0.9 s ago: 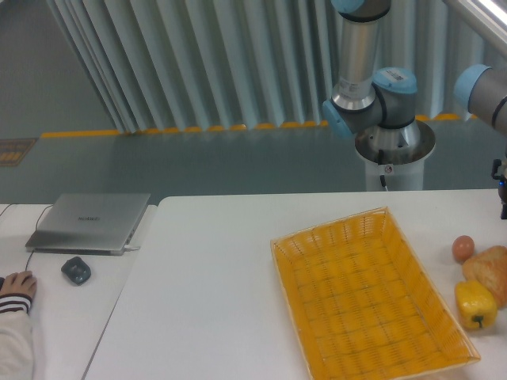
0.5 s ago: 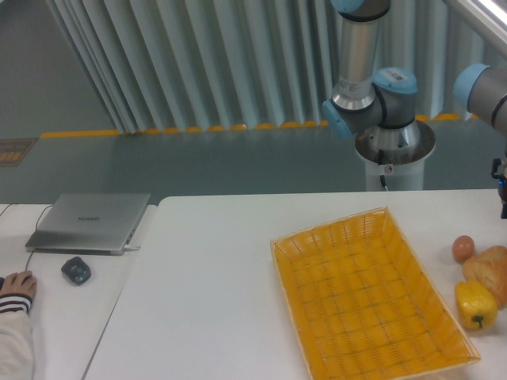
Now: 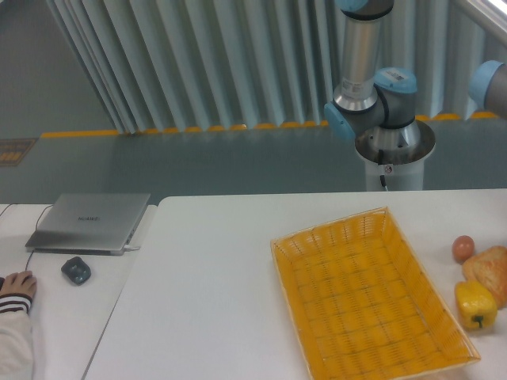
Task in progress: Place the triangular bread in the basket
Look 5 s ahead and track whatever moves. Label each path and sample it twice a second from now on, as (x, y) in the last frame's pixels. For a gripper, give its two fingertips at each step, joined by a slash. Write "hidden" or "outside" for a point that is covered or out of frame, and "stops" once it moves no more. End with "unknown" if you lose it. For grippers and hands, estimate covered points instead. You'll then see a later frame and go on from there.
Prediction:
triangular bread: (490, 274) (490, 274) (490, 274) (490, 274) (490, 274) (490, 275) (491, 278) (492, 279) (492, 279) (493, 276) (487, 264)
gripper: outside outside outside outside/(479, 222) (504, 262)/(475, 231) (505, 267)/(477, 236) outside/(480, 241) outside/(491, 238) outside/(487, 249) (504, 269)/(503, 268) outside

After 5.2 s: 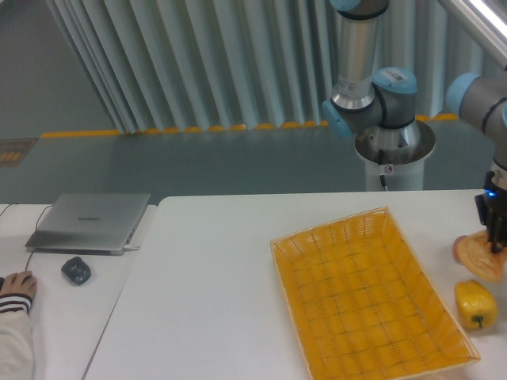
triangular bread: (482, 256) (405, 264) (348, 286) (349, 296) (350, 307) (351, 313) stops
gripper: (497, 245)/(497, 245) (412, 254)/(411, 253) (357, 278)/(355, 276) (351, 303)/(342, 293) (361, 300)/(342, 274) (394, 268)/(373, 241) (434, 243)/(415, 211) (464, 235)/(443, 202) (484, 234)/(463, 201) (496, 246)/(475, 211) outside/(492, 216)

